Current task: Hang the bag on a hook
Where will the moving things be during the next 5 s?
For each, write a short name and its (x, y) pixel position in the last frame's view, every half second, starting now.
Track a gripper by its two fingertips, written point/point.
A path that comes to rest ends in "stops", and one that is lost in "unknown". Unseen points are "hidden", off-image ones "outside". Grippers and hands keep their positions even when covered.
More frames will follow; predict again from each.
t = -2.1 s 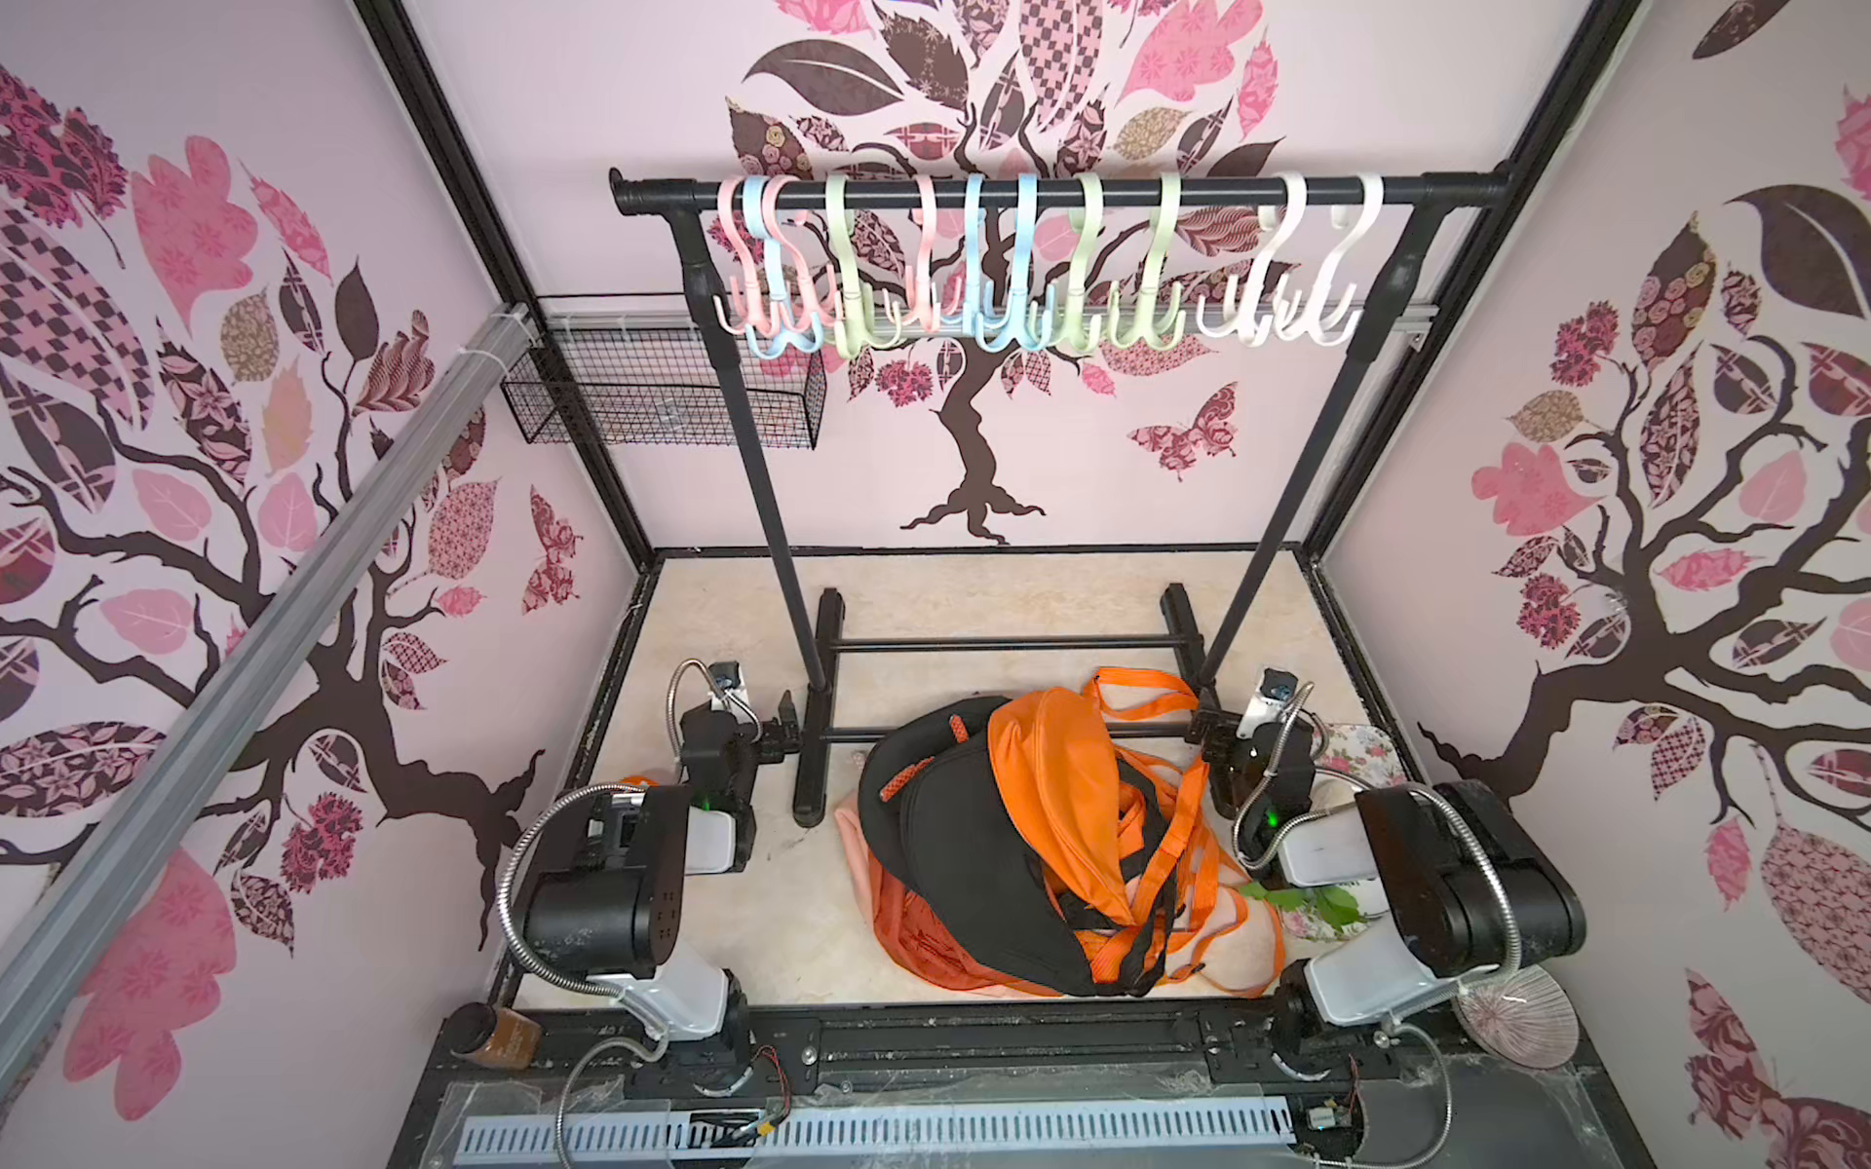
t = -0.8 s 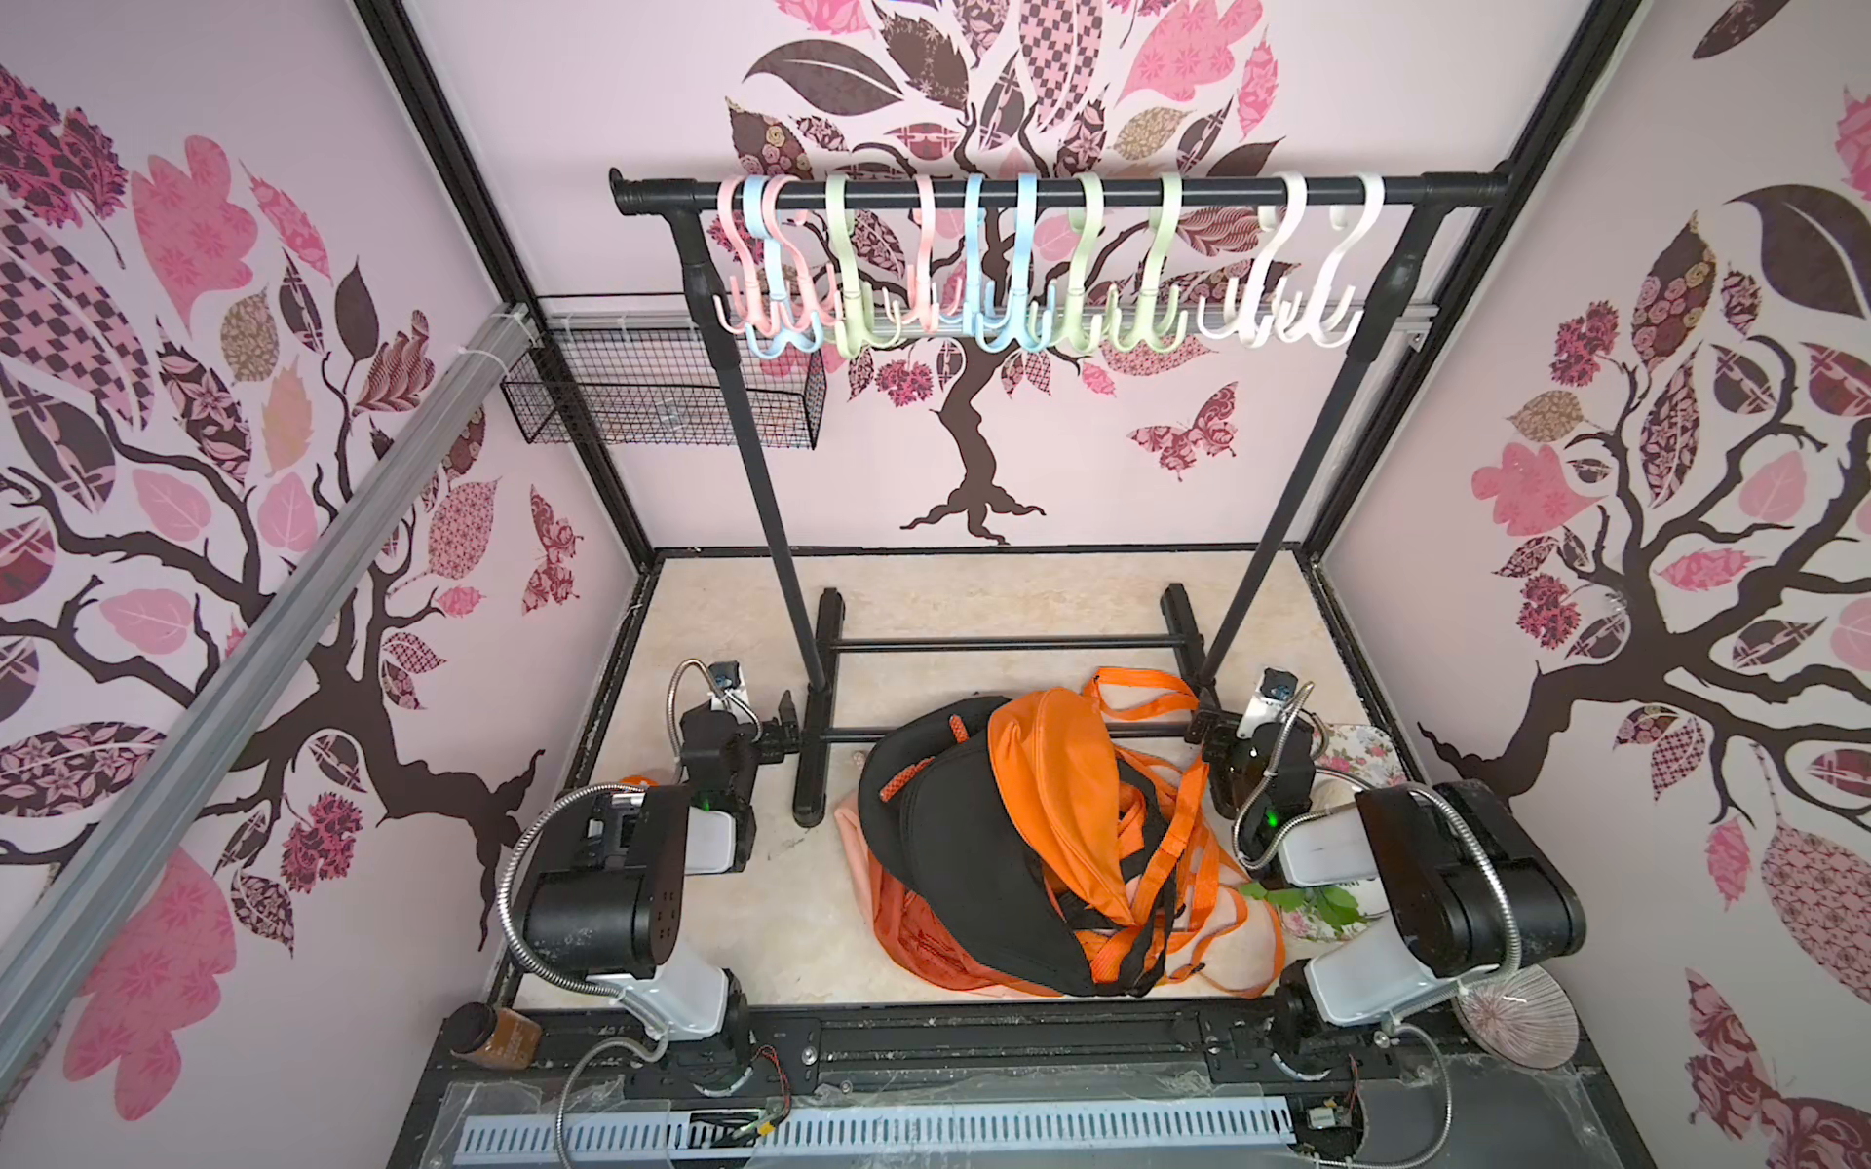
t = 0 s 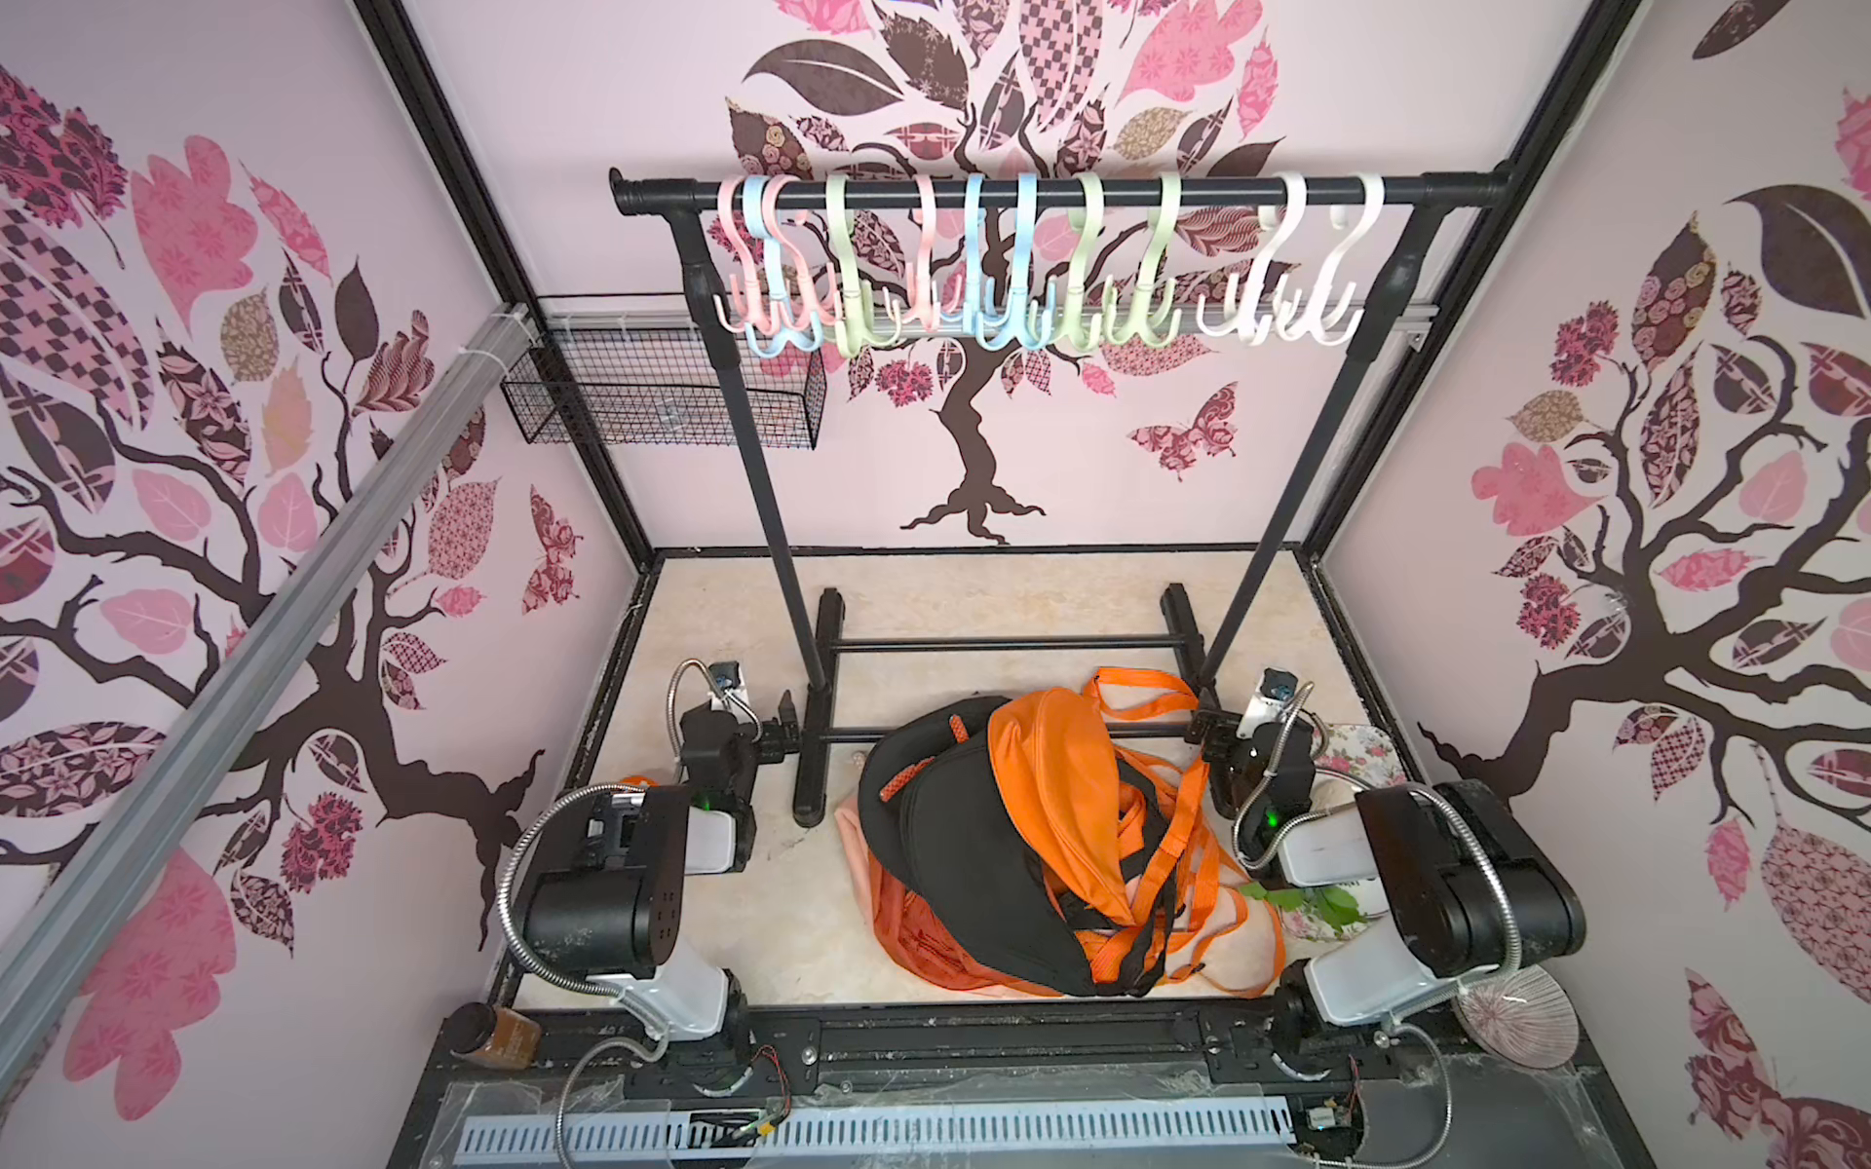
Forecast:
orange sling bag: (1070, 786) (1070, 786) (1070, 786) (1070, 786) (1070, 786) (1070, 786) (1070, 786) (1070, 786) (1070, 786) (1069, 778) (1059, 748)
left gripper: (786, 693)/(801, 742) (786, 693)/(801, 742) (792, 620)/(810, 669) (959, 710)/(950, 757) (1038, 722)/(1029, 772) (1058, 719)/(1047, 769) (1044, 722)/(1032, 766) (1047, 725)/(1038, 763) (1045, 734)/(1037, 765) (1028, 735)/(1022, 758) (1006, 715)/(999, 737)
right gripper: (1207, 696)/(1190, 736) (1207, 696)/(1190, 736) (1248, 620)/(1222, 666) (1202, 658)/(1187, 698) (1202, 713)/(1193, 754) (1196, 731)/(1187, 766) (1193, 739)/(1184, 772) (1190, 748)/(1184, 777) (1190, 755)/(1184, 780) (1190, 765)/(1187, 777) (1193, 705)/(1190, 717)

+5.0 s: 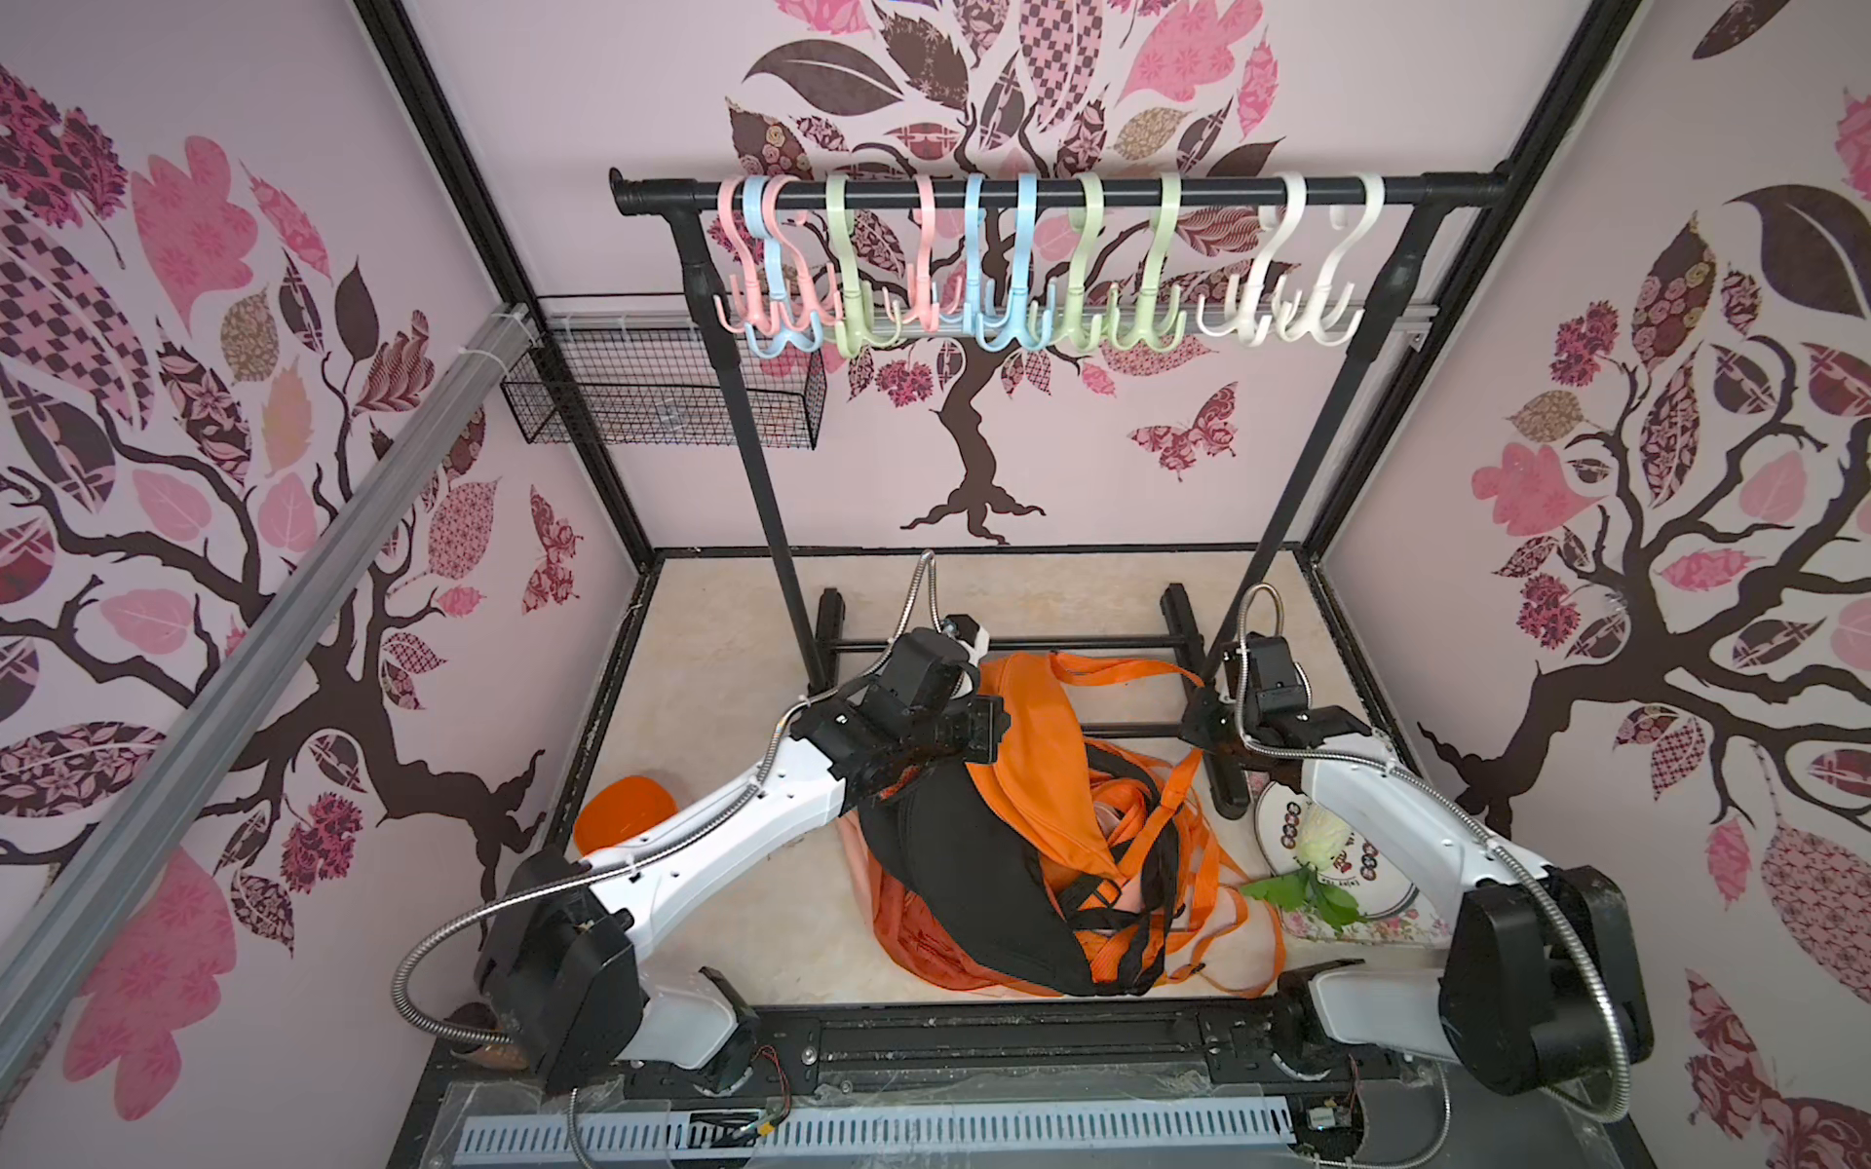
orange sling bag: (1055, 751) (1109, 709) (1192, 664) (1226, 687) (1233, 686) (1229, 661) (1225, 636) (1223, 614) (1234, 595) (1242, 575) (1224, 572)
left gripper: (1006, 716)/(1000, 736) (1008, 694)/(990, 742) (1049, 662)/(1021, 723) (1145, 615)/(1111, 671) (1198, 620)/(1167, 656) (1197, 578)/(1170, 623) (1196, 536)/(1173, 589) (1208, 487)/(1185, 548) (1237, 444)/(1210, 506) (1249, 454)/(1221, 508) (1250, 465)/(1218, 520)
right gripper: (1190, 713)/(1187, 725) (1244, 597)/(1239, 613) (1276, 533)/(1270, 551) (1305, 501)/(1299, 519) (1316, 489)/(1310, 506) (1338, 473)/(1332, 491) (1359, 458)/(1353, 475) (1379, 430)/(1373, 447) (1391, 379)/(1385, 397) (1382, 347)/(1377, 365) (1353, 350)/(1353, 379)

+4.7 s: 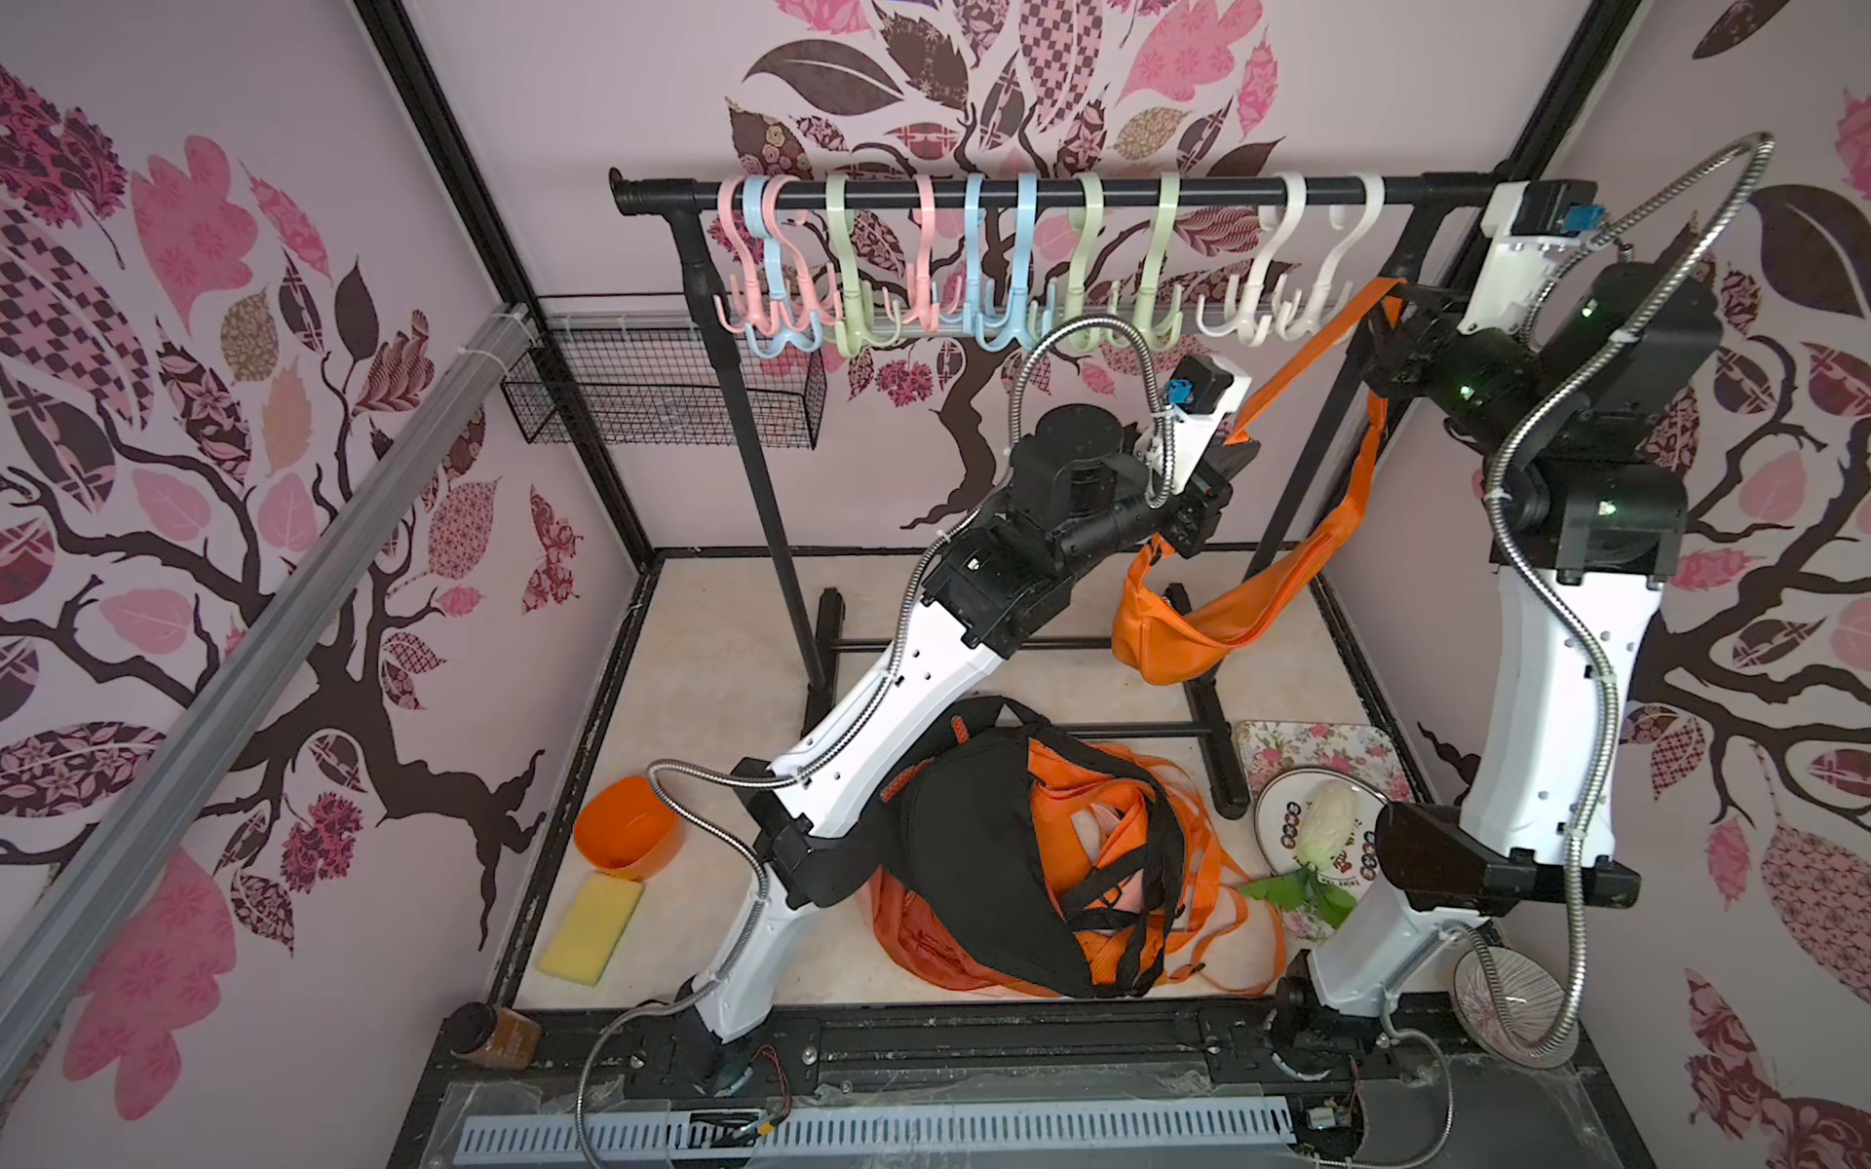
black sling bag: (976, 862) (976, 862) (976, 862) (976, 862) (976, 862) (976, 862) (977, 862) (982, 860) (984, 855) (983, 817) (1009, 732)
left gripper: (1257, 444)/(1225, 503) (1243, 484)/(1211, 534) (1229, 524)/(1197, 567) (1124, 614)/(1101, 655) (997, 701)/(985, 745) (950, 742)/(943, 791) (928, 777)/(923, 824) (922, 788)/(919, 824) (913, 795)/(912, 816) (902, 779)/(900, 793) (920, 722)/(917, 738)
right gripper: (1377, 339)/(1371, 357) (1332, 360)/(1336, 399) (1289, 391)/(1304, 449) (1234, 571)/(1242, 621) (1169, 735)/(1177, 779) (1159, 773)/(1166, 817) (1159, 797)/(1161, 839) (1163, 805)/(1166, 839) (1174, 817)/(1174, 837) (1192, 765)/(1190, 780) (1226, 633)/(1221, 649)

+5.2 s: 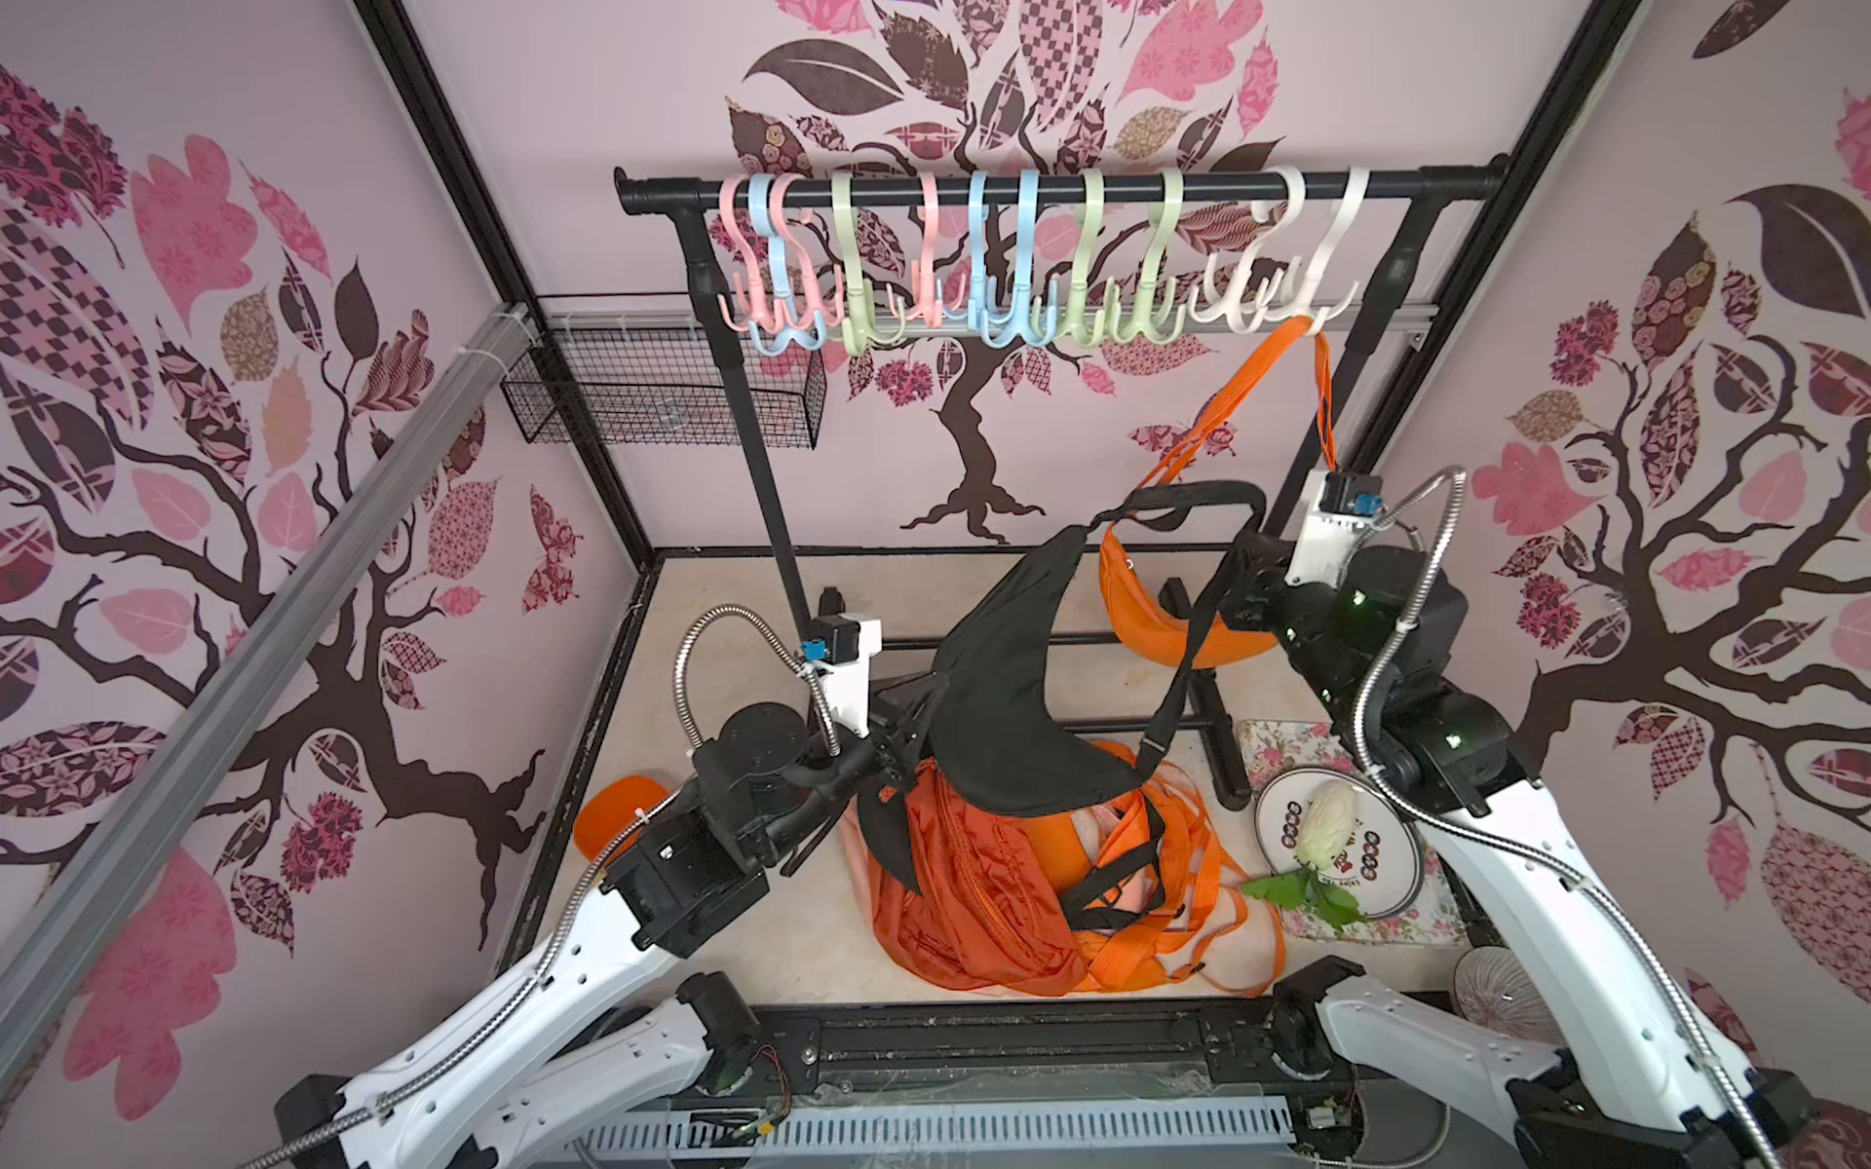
black sling bag: (1026, 693) (1081, 571) (1086, 544) (1071, 555) (1058, 561) (1076, 514) (1076, 535) (1068, 545) (1066, 536) (1065, 522) (1060, 511)
left gripper: (935, 693)/(933, 710) (970, 613)/(967, 630) (980, 588)/(977, 606) (972, 592)/(970, 610) (962, 590)/(962, 608) (968, 561)/(968, 579) (985, 573)/(982, 590) (975, 573)/(975, 590) (971, 564)/(971, 582) (967, 553)/(967, 571) (962, 544)/(962, 562)
right gripper: (1243, 570)/(1237, 587) (1278, 393)/(1272, 411) (1250, 369)/(1244, 386) (1227, 412)/(1221, 430) (1231, 441)/(1225, 459) (1289, 345)/(1283, 362) (1231, 380)/(1225, 397) (1226, 402)/(1220, 419) (1238, 387)/(1232, 404) (1253, 362)/(1248, 380) (1264, 344)/(1259, 362)

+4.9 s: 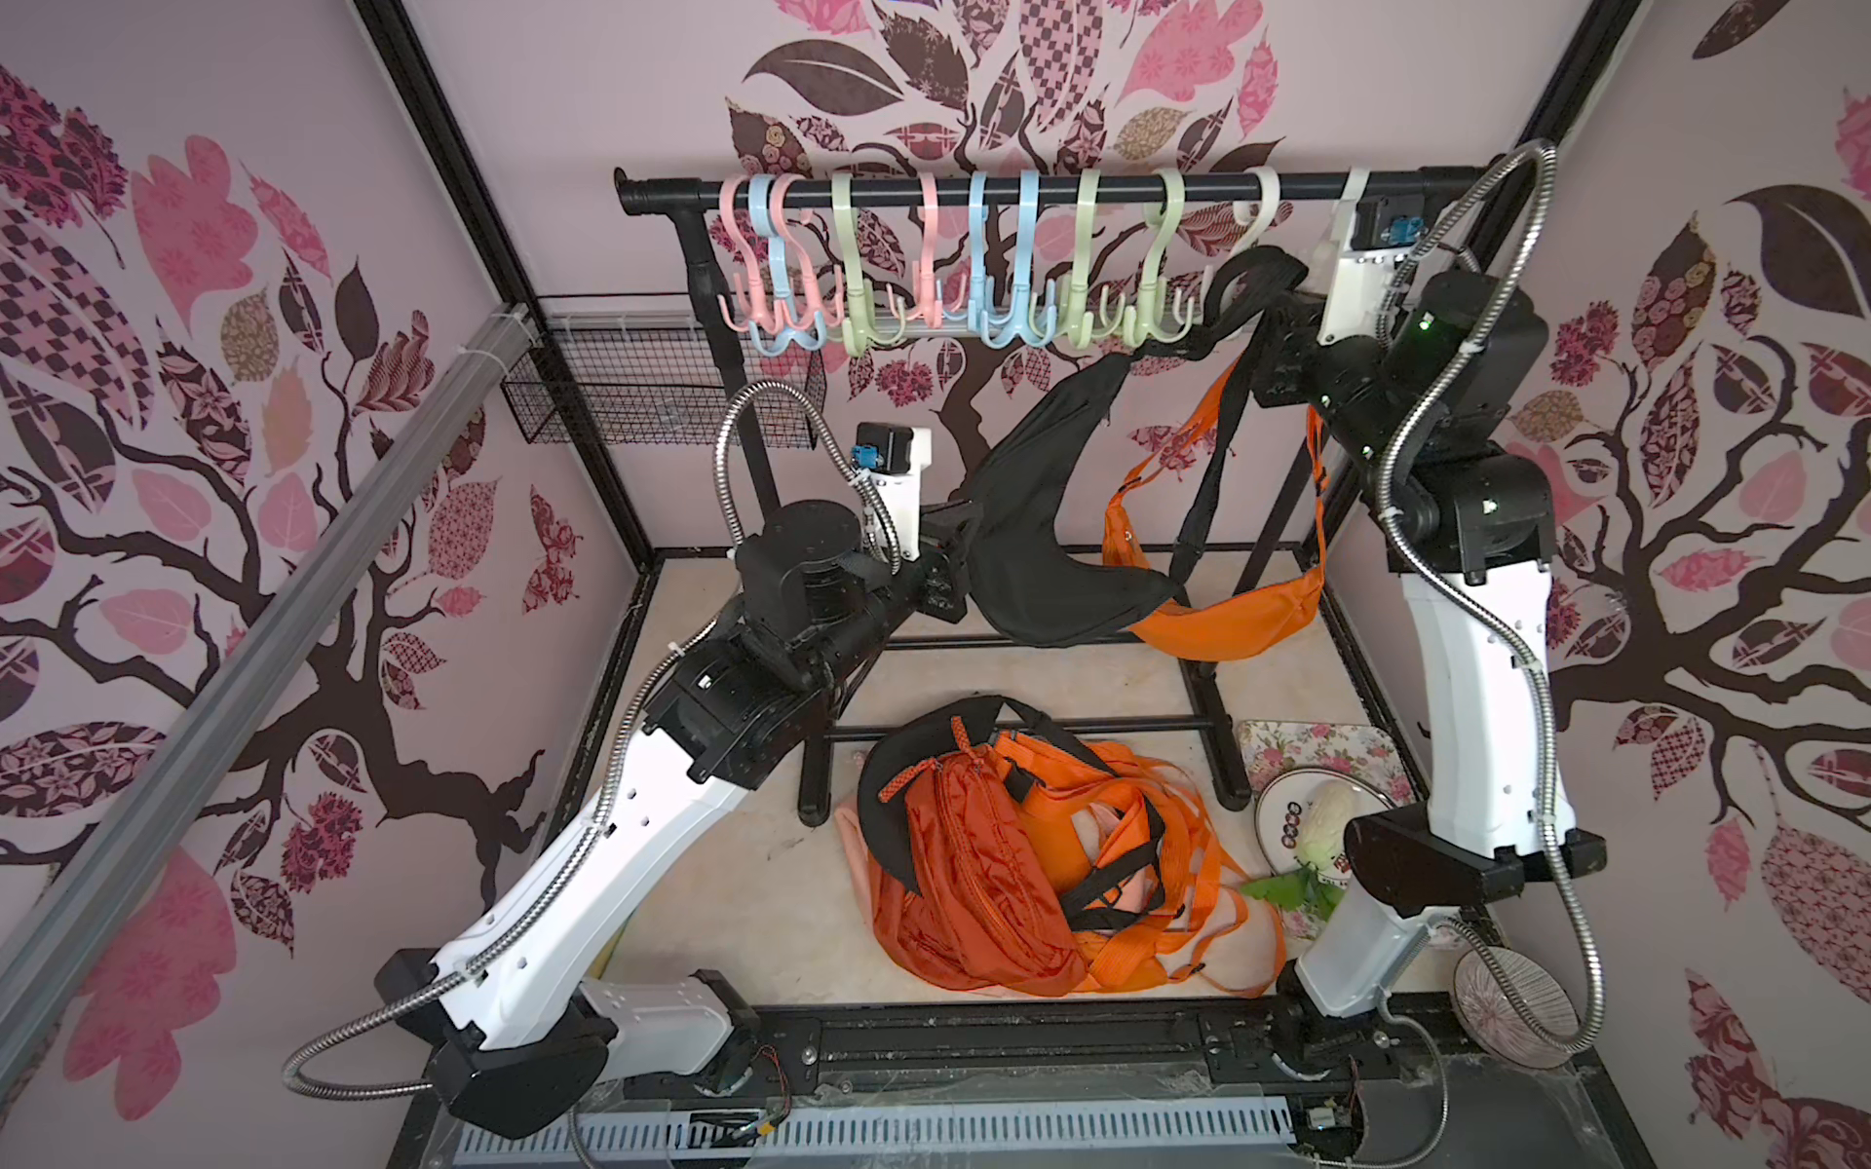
black sling bag: (1064, 514) (1045, 498) (1028, 493) (1025, 500) (1022, 502) (1018, 496) (1014, 491) (1003, 509) (1009, 520) (1052, 547) (1043, 550)
green plastic hook: (1152, 269) (1155, 267) (1166, 262) (1166, 269) (1166, 268) (1163, 261) (1161, 254) (1152, 263) (1093, 266) stops
left gripper: (965, 547)/(965, 564) (951, 534)/(951, 552) (934, 521)/(934, 539) (941, 527)/(941, 544) (936, 529)/(936, 547) (926, 529)/(926, 547) (915, 529)/(915, 547) (912, 541)/(912, 558) (915, 555)/(915, 573) (950, 579)/(950, 596) (943, 579)/(943, 596)
right gripper: (1263, 348)/(1257, 365) (1265, 334)/(1259, 351) (1248, 338)/(1242, 356) (1231, 351)/(1225, 368) (1224, 359)/(1218, 376) (1232, 340)/(1226, 358) (1240, 321)/(1234, 339) (1196, 368)/(1190, 386) (1222, 395)/(1216, 412) stops

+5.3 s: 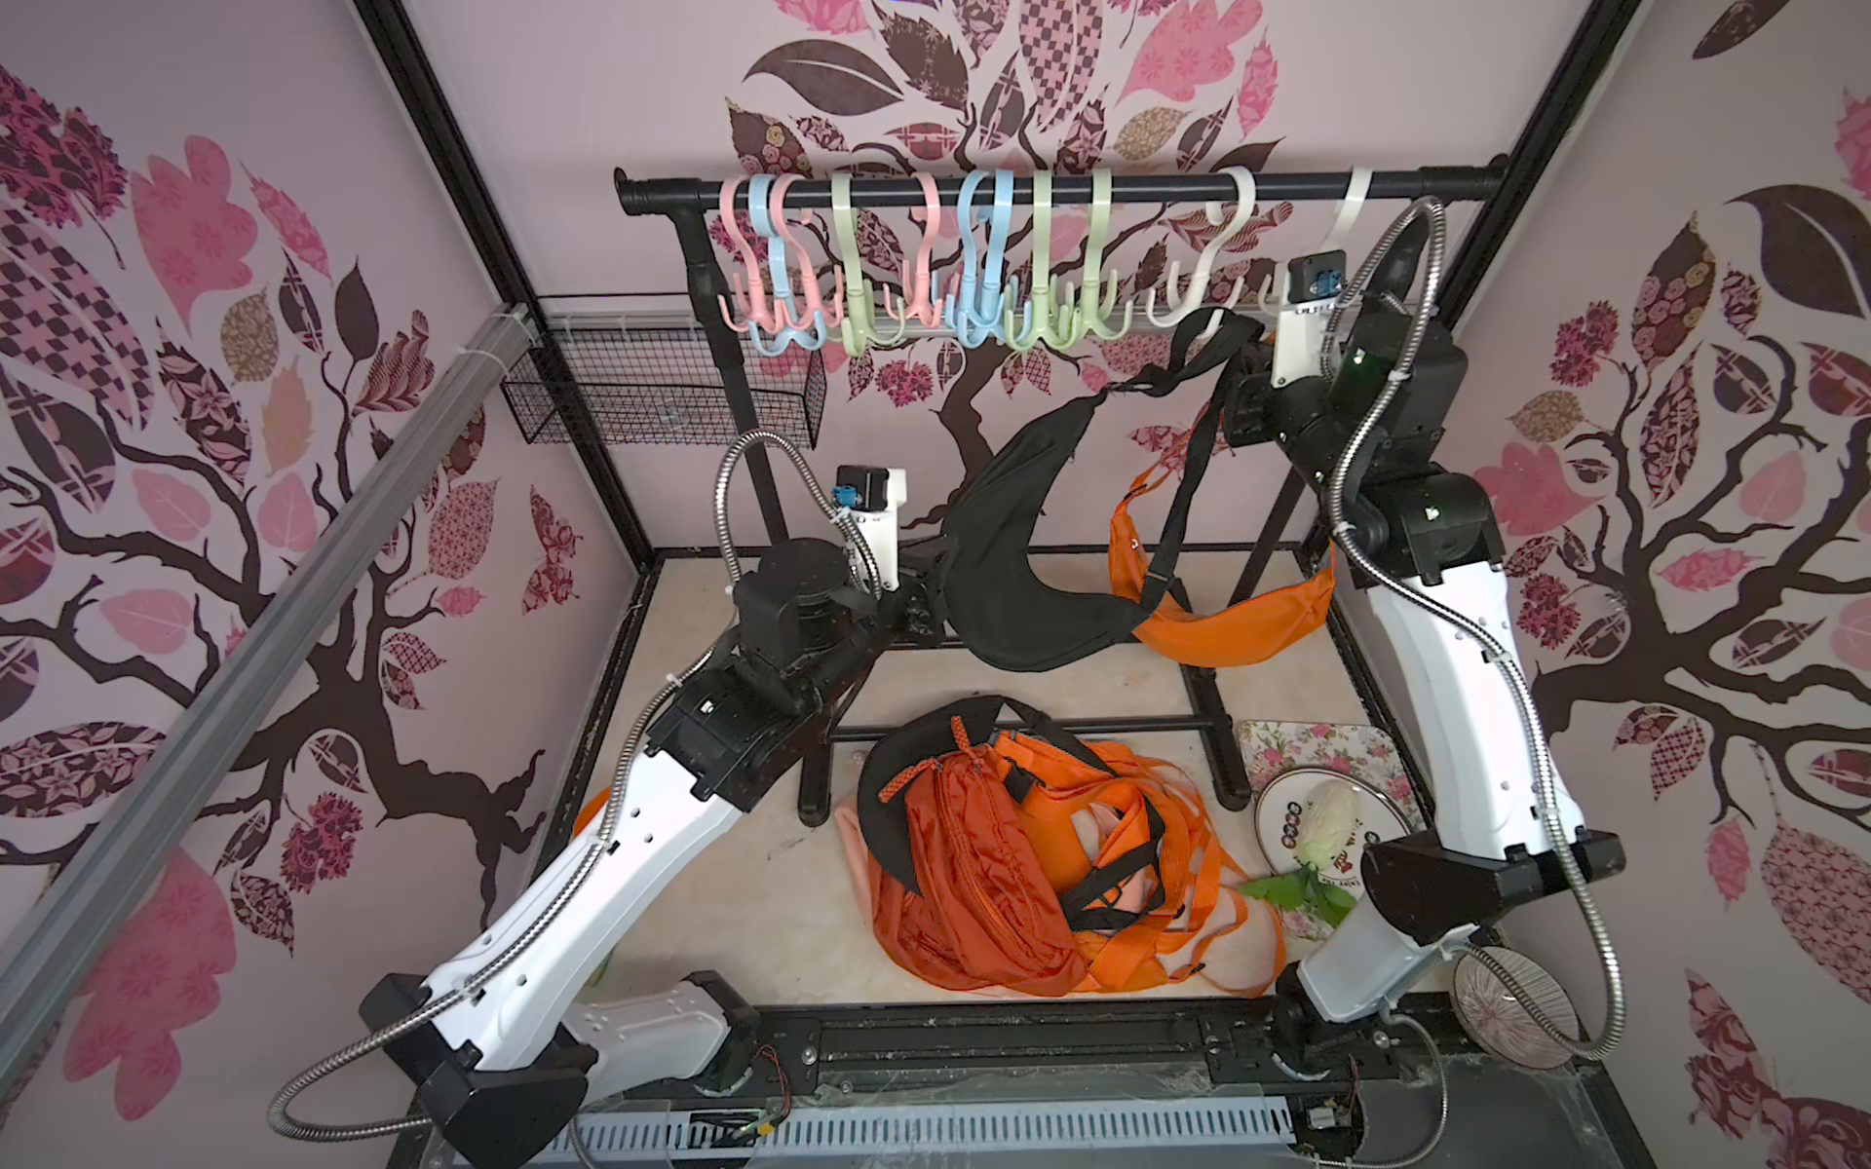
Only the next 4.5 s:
black sling bag: (1038, 552) (1035, 532) (1020, 517) (1026, 544) (1024, 549) (1026, 555) (1045, 569) (1066, 583) (1133, 542) (1161, 544)
left gripper: (938, 579)/(938, 596) (924, 573)/(924, 590) (915, 570)/(915, 587) (927, 582)/(927, 599) (934, 582)/(934, 599) (935, 584)/(935, 602) (949, 590)/(949, 607) (967, 593)/(967, 621) (999, 591)/(982, 637) (985, 649)/(969, 696)
right gripper: (1231, 392)/(1225, 409) (1272, 351)/(1266, 368) (1240, 327)/(1234, 345) (1205, 345)/(1199, 362) (1181, 381)/(1175, 399) (1196, 403)/(1190, 421) (1206, 424)/(1200, 442) (1208, 436)/(1203, 456) (1217, 433)/(1214, 479) (1231, 549)/(1228, 602)

